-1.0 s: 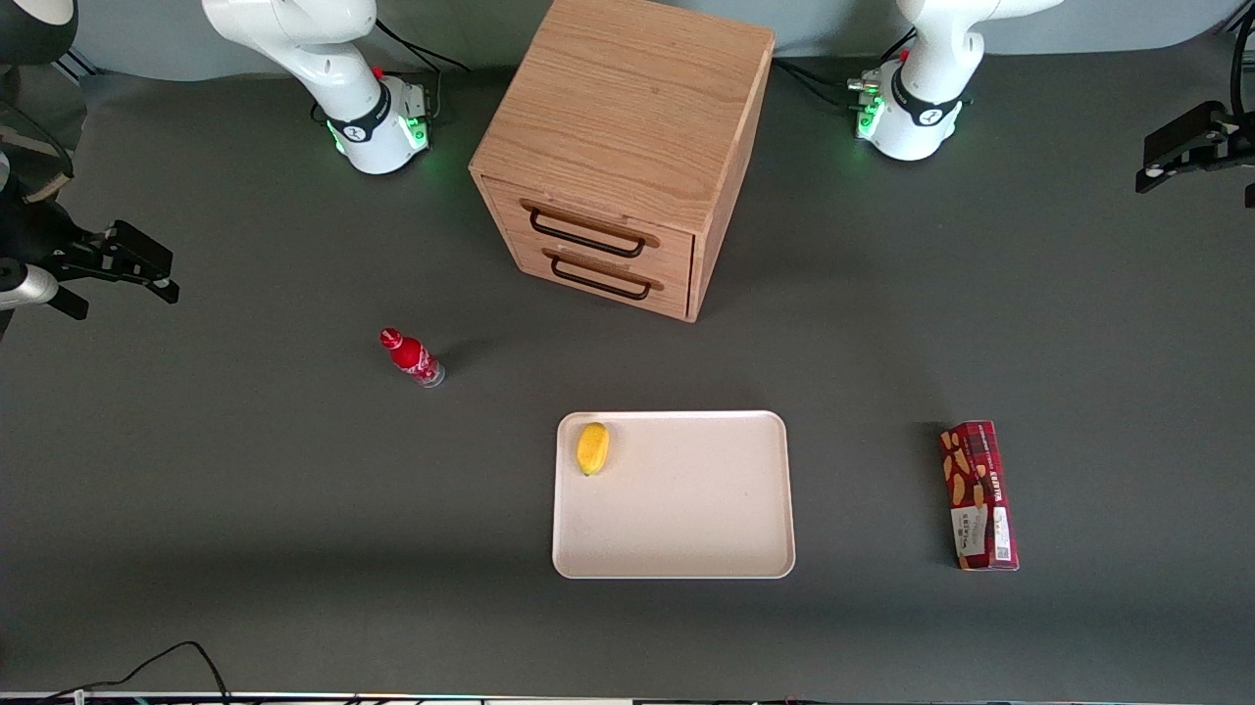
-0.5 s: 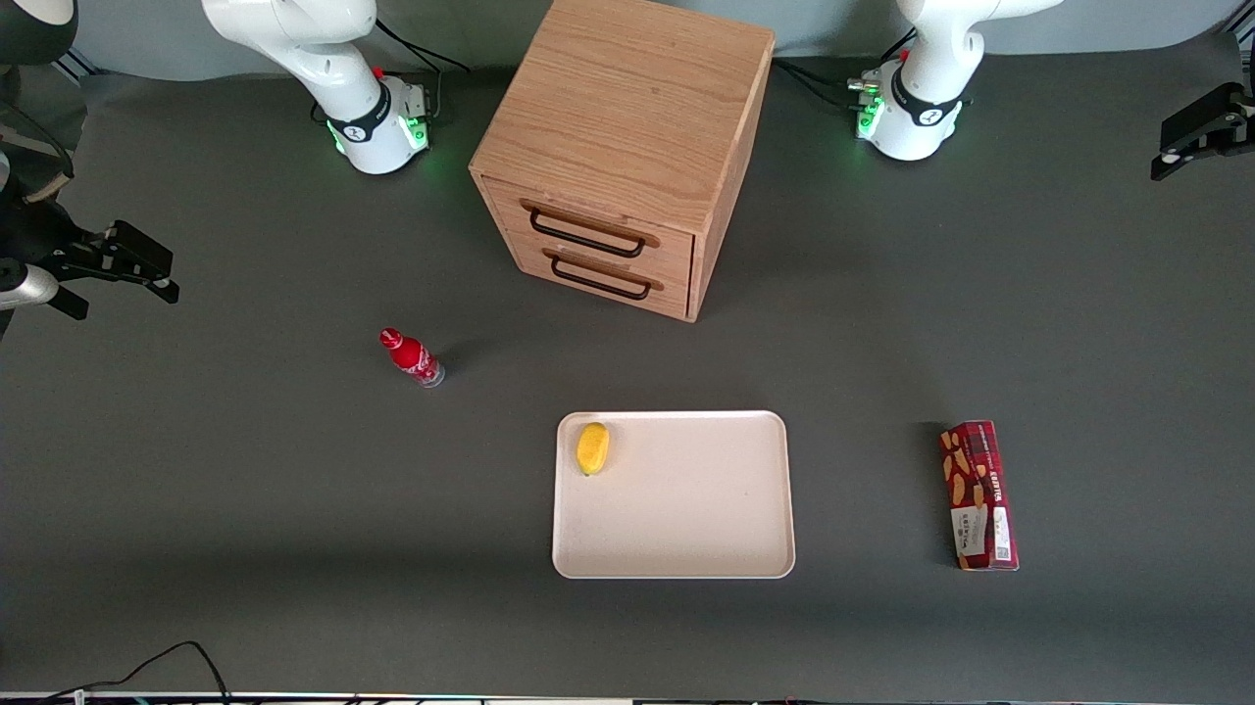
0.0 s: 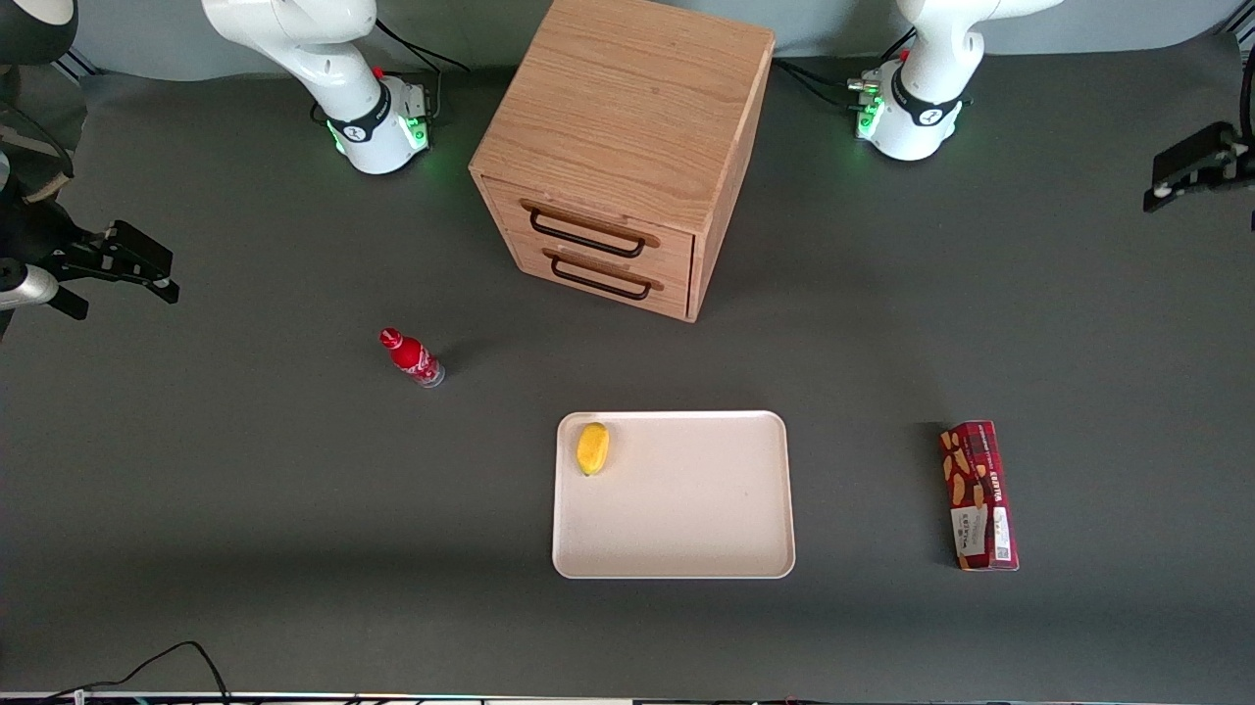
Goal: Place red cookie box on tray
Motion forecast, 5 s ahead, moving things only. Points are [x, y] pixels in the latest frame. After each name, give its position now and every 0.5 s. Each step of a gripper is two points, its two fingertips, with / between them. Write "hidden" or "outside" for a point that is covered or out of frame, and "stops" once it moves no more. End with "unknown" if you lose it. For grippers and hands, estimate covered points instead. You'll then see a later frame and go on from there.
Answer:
red cookie box: [979, 495] [979, 495] [979, 495] [973, 501] [966, 507] [979, 507] [951, 422] [781, 420] [738, 477] [740, 493] [739, 493]
gripper: [1147, 209]/[1247, 226] [1087, 374]/[1170, 390] [1019, 474]/[1087, 479] [961, 505]/[1019, 503] [964, 502]/[989, 502] [977, 516]/[985, 516] [949, 416]/[958, 414] [765, 427]/[773, 426] [734, 485]/[741, 485] [735, 504]/[745, 503] [738, 515]/[788, 510]

